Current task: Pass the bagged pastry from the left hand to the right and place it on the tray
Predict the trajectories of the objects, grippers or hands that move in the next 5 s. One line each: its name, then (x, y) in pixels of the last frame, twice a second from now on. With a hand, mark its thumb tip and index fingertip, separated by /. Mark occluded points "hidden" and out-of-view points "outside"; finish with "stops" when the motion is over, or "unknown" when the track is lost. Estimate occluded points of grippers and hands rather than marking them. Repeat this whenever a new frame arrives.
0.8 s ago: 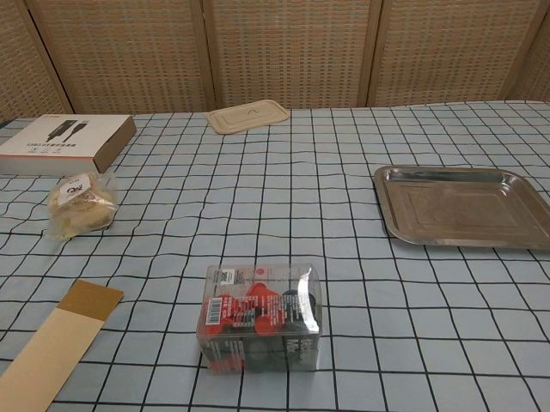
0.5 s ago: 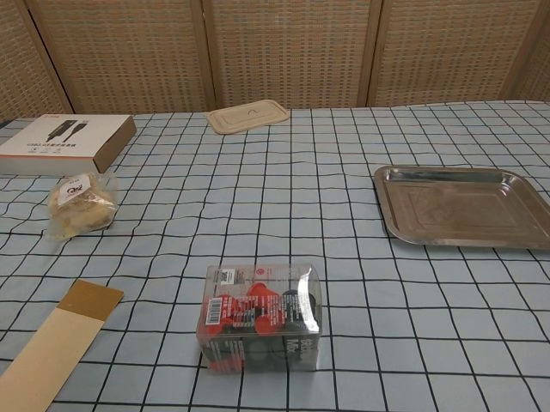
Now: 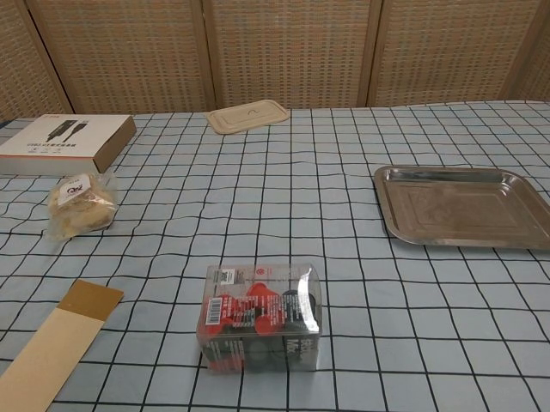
bagged pastry: (82, 206) (82, 206) (82, 206) (85, 198) (103, 176) (181, 161) (281, 180) (301, 205) stops
left hand: outside outside outside (47, 218)/(100, 165) (68, 188)/(117, 146) (147, 173)/(189, 129) (252, 186)/(293, 134) (253, 181)/(299, 110) (112, 159)/(156, 79) (0, 163)/(41, 82) outside

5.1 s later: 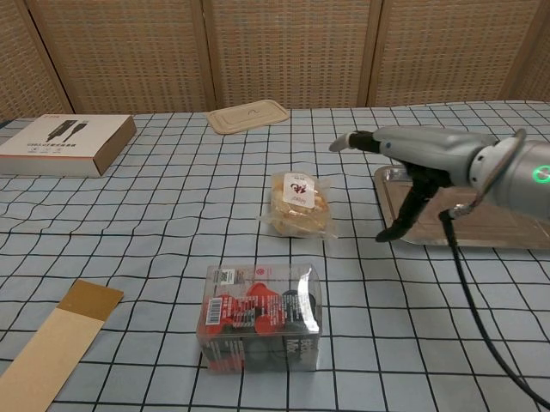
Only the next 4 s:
bagged pastry: (299, 205) (299, 205) (295, 206) (314, 197) (432, 137) (490, 176) (492, 199) stops
right hand: (377, 239)/(331, 149) (318, 239)/(282, 163) (295, 241)/(272, 179) (308, 223)/(295, 170) (423, 161)/(414, 108) (480, 199)/(472, 150) (497, 199)/(478, 121) outside outside

